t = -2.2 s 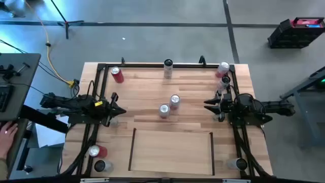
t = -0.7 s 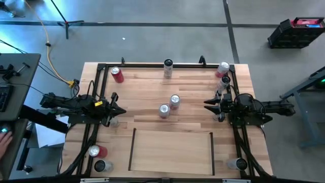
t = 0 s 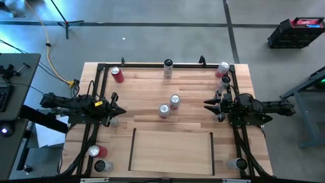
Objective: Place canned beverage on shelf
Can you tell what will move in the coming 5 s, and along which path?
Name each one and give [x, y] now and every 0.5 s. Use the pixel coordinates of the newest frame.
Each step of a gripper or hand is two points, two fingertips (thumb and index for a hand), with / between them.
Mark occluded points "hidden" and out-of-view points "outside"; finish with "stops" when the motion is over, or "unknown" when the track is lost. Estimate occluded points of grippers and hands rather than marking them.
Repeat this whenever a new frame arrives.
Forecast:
robot's right gripper: [204, 106]/[203, 102] [204, 106]/[203, 102] [204, 106]/[203, 102] [204, 106]/[203, 102] [204, 104]/[204, 100] [213, 103]/[212, 99] [206, 103]/[205, 99] [199, 106]/[198, 101] [196, 119]/[194, 110] [196, 129]/[194, 124] [194, 135]/[191, 132]

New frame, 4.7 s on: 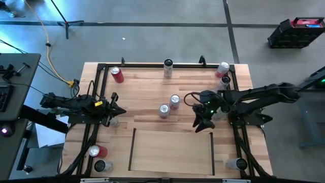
wooden shelf with black frame: [172, 151] [172, 151] [172, 151] [172, 152] [172, 152] [172, 152] [172, 154] [172, 154] [170, 152] [167, 145] [165, 137]
robot's right gripper: [195, 132]/[193, 128] [193, 136]/[191, 132] [190, 137]/[188, 134] [188, 138]/[187, 137] [187, 138]/[187, 137] [187, 138]/[187, 137] [187, 141]/[186, 141] [187, 143]/[187, 143] [185, 140]/[185, 140] [183, 135]/[182, 135] [181, 128]/[181, 128]

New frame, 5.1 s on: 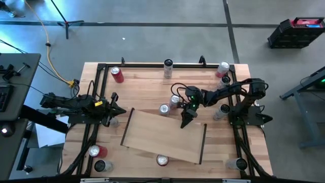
wooden shelf with black frame: [165, 136] [165, 134] [165, 132] [169, 127] [170, 125] [170, 126] [169, 125] [169, 128] [169, 129] stops
hand on the right: outside outside outside outside outside outside [309, 3]/[310, 7] [303, 17]/[304, 23] outside outside outside
robot's right gripper: [181, 128]/[180, 127] [180, 127]/[179, 126] [178, 120]/[177, 119] [182, 116]/[182, 114] [181, 116]/[180, 113] [181, 119]/[180, 115] [180, 114]/[179, 109] [180, 119]/[179, 114] [172, 106]/[172, 100] [169, 121]/[169, 114] [178, 136]/[176, 129]

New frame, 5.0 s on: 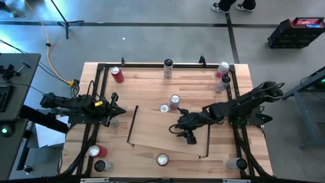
wooden shelf with black frame: [170, 131] [172, 131] [173, 131] [172, 131] [172, 131] [172, 131] [172, 131] [171, 130] [169, 124] stops
robot's right gripper: [178, 136]/[176, 129] [168, 124]/[168, 116] [155, 126]/[155, 119] [153, 133]/[152, 125] [171, 137]/[170, 130] [195, 137]/[195, 129] [194, 121]/[195, 113] [199, 134]/[199, 127] [187, 126]/[187, 118] [175, 124]/[176, 117] [174, 131]/[175, 124]

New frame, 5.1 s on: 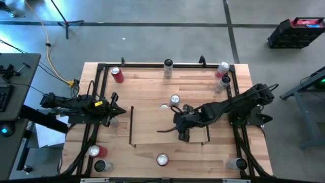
robot's right gripper: [176, 128]/[178, 121] [184, 122]/[186, 115] [185, 119]/[187, 112] [185, 128]/[186, 121] [187, 121]/[188, 114] [188, 126]/[188, 119] [177, 131]/[176, 122] [170, 152]/[166, 142] [164, 163]/[157, 151] [164, 173]/[154, 162] [166, 173]/[156, 164]

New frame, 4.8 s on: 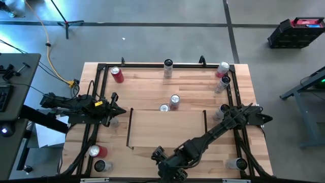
red beverage can: hidden hidden hidden hidden hidden hidden hidden hidden hidden [165, 157] [176, 141]
robot's right gripper: [166, 174]/[156, 164] [165, 169]/[155, 160] [166, 166]/[155, 158] [169, 165]/[158, 158] [169, 165]/[159, 157] [170, 166]/[161, 157] [171, 166]/[161, 157] [170, 166]/[161, 157] [170, 171]/[161, 163] [168, 167]/[161, 155] [182, 142]/[180, 129]

